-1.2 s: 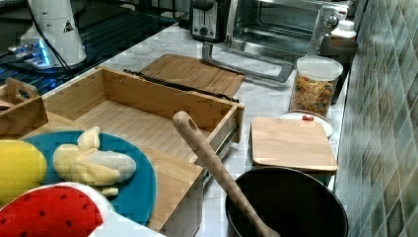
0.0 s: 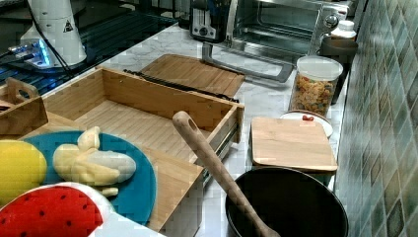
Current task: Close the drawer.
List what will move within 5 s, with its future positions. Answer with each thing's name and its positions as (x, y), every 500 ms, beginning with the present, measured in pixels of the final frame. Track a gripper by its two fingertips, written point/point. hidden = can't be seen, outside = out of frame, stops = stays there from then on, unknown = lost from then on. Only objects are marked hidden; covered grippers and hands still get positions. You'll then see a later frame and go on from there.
wooden drawer with black handle: (148, 117) (148, 117) (148, 117) (148, 117) (147, 117) (137, 126) (122, 140) (106, 154) (90, 171) (83, 178) (83, 178)
black robot gripper: outside outside (217, 67)/(221, 68) (208, 89)/(212, 90) (194, 94)/(198, 95) (184, 102)/(189, 104) (170, 114)/(175, 116) (156, 126)/(161, 128) (139, 139)/(145, 141) (132, 145)/(138, 147) (132, 145)/(138, 147)

